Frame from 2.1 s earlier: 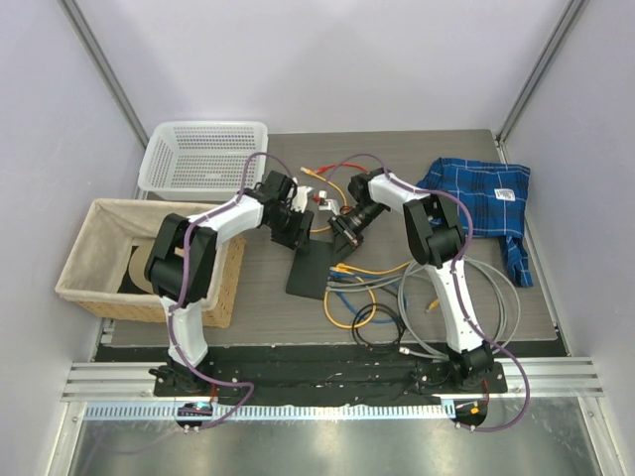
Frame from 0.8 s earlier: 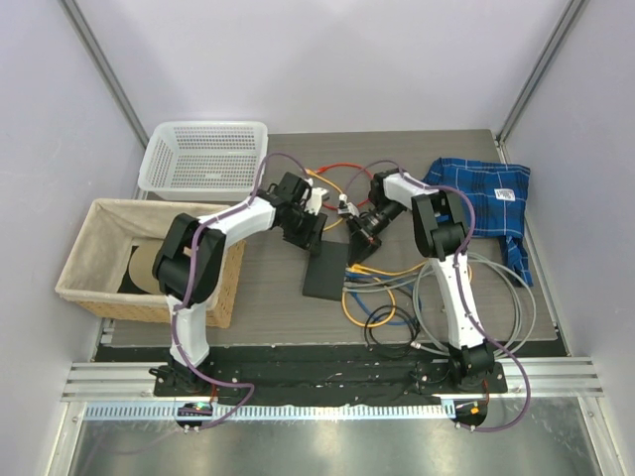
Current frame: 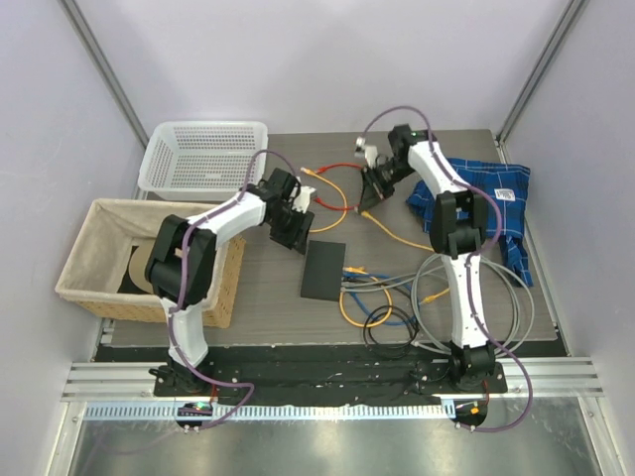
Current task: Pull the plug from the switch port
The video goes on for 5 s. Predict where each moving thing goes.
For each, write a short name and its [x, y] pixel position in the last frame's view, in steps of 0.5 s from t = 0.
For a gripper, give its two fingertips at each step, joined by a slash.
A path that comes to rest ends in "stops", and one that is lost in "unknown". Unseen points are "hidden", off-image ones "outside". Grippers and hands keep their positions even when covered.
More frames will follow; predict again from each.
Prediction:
black network switch: [323, 270] [323, 270] [323, 270] [323, 270] [324, 266] [326, 259] [324, 253] stops
yellow ethernet cable: [417, 250] [375, 183] [323, 192] [324, 196] stops
yellow ethernet cable: [366, 297] [366, 297] [366, 297] [366, 297] [366, 293] [365, 286] stops
black coiled cable: [388, 323] [388, 323] [388, 323] [388, 323] [387, 321] [385, 316] [381, 312] stops
robot's left gripper: [293, 246]/[305, 251] [286, 244]/[298, 248] [284, 243]/[297, 248] [289, 251]/[301, 256] [303, 262]/[314, 264] [306, 246]/[318, 248] [302, 236]/[312, 238] [309, 248]/[311, 249] stops
robot's right gripper: [360, 212]/[361, 212] [335, 84]/[336, 84] [300, 137]/[316, 133] [349, 141]/[364, 141] [353, 221]/[366, 223] [350, 239]/[360, 238] [347, 250]/[354, 249] [346, 251]/[351, 251] [347, 252]/[350, 253] stops

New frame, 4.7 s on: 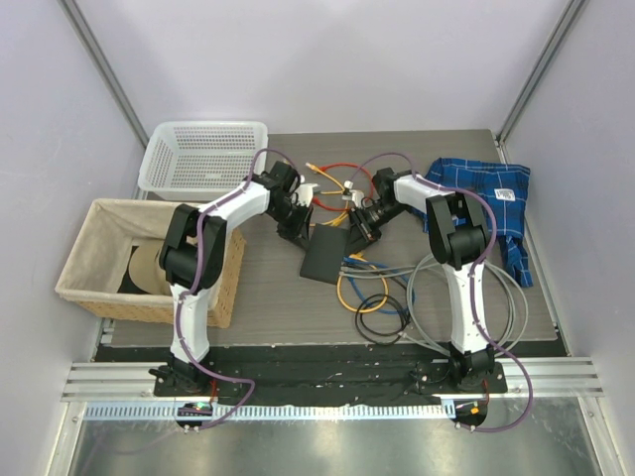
yellow ethernet cable: [362, 284] [362, 284] [362, 284] [362, 284] [363, 280] [366, 254] [369, 199] [360, 157] [345, 173] [346, 179] [346, 179]
blue ethernet cable: [379, 286] [379, 286] [379, 286] [379, 286] [379, 286] [379, 279] [380, 266] [379, 260] stops
black coiled cable: [381, 312] [381, 312] [381, 312] [381, 312] [381, 312] [379, 304] [376, 291] [373, 285] stops
grey coiled cable: [455, 297] [455, 297] [455, 297] [455, 297] [455, 297] [453, 296] [447, 293] stops
robot's left gripper: [309, 248]/[310, 248] [310, 250]/[310, 250] [316, 241]/[316, 241] [326, 254]/[326, 254] [326, 252]/[327, 252] [326, 252]/[327, 252] [318, 246]/[323, 248] [312, 237]/[322, 242] [306, 245]/[316, 250] stops
robot's right gripper: [346, 255]/[348, 255] [347, 256]/[348, 256] [346, 256]/[347, 256] [346, 256]/[348, 256] [354, 254]/[355, 254] [367, 210]/[368, 209] [370, 116]/[373, 114] [358, 111]/[360, 109] [354, 140]/[358, 139] [370, 153]/[392, 151] [346, 196]/[358, 190]

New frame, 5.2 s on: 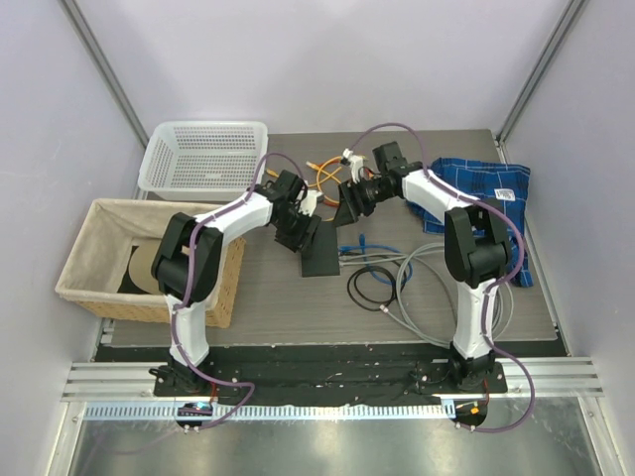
blue ethernet cable: [379, 260] [379, 260] [379, 260] [379, 260] [379, 260] [379, 260] [379, 260] [380, 261] [382, 261] [383, 253] [389, 201]
robot's right gripper: [335, 224]/[344, 217] [341, 245]/[349, 239] [339, 247]/[344, 242] [336, 248]/[340, 245] [337, 250]/[340, 248] [340, 248]/[342, 247] [340, 249]/[341, 249] [341, 251]/[342, 250] [344, 251]/[345, 250] [351, 243]/[352, 242] [357, 156]/[359, 155]

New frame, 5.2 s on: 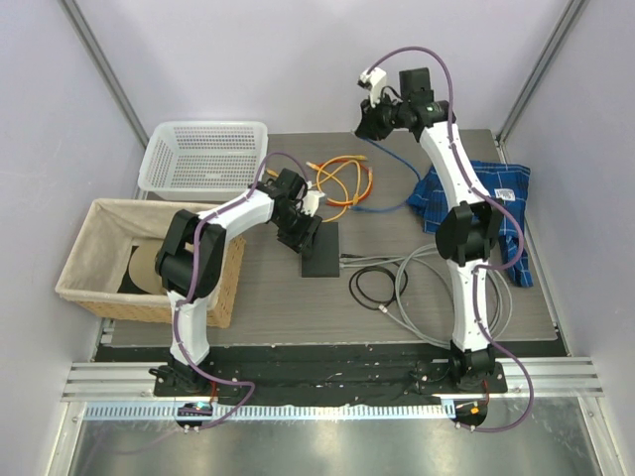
blue ethernet cable: [392, 179] [393, 179] [382, 191] stops
robot's right gripper: [357, 133]/[358, 131] [360, 126]/[362, 124] [337, 137]/[351, 126] [346, 199]/[356, 192] [347, 249]/[354, 243] [341, 253]/[347, 249] [337, 257]/[341, 255] [339, 257]/[341, 257] [339, 258]/[341, 257] [341, 262]/[342, 262] [343, 266]/[344, 266]

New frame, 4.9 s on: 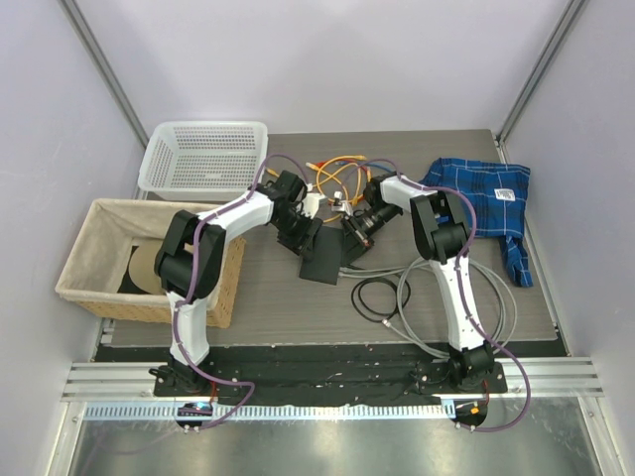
robot's right gripper: [343, 266]/[343, 266] [344, 266]/[344, 267] [344, 266]/[344, 266] [345, 266]/[346, 266] [349, 266]/[350, 266] [378, 243]/[379, 242] [403, 212]/[408, 210] [378, 203]/[394, 200] [358, 243]/[367, 241] [350, 259]/[355, 258] [343, 266]/[348, 266]

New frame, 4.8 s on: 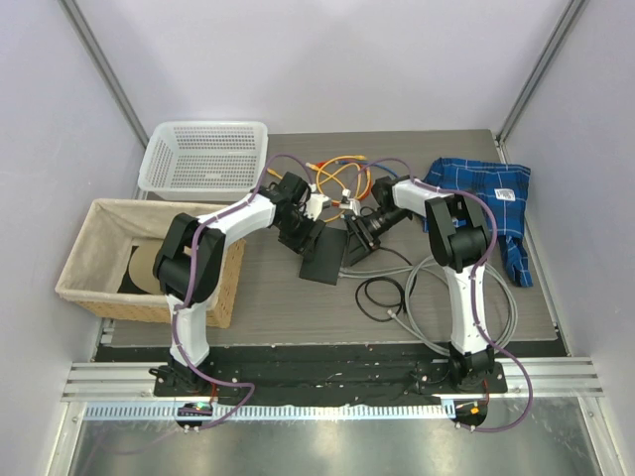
robot's right gripper: [345, 264]/[350, 264] [342, 267]/[346, 267] [342, 269]/[345, 269] [342, 269]/[345, 269] [343, 270]/[345, 270] [344, 269]/[346, 269] [345, 268]/[347, 268] [350, 271]/[351, 271] [364, 252]/[366, 252] [373, 270]/[378, 262] [377, 267]/[378, 264]

